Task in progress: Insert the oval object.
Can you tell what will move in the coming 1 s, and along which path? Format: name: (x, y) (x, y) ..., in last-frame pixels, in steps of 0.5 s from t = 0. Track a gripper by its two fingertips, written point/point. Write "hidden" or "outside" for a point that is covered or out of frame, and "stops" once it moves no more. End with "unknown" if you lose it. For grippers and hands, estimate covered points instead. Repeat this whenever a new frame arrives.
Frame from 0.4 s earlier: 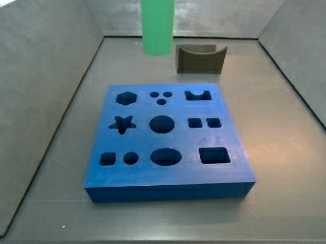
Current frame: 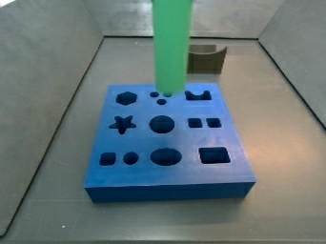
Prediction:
green oval peg: (172, 39) (166, 89) (166, 107)
robot gripper: (152, 2)/(194, 3) (142, 71)/(192, 73) (142, 90)/(191, 94)

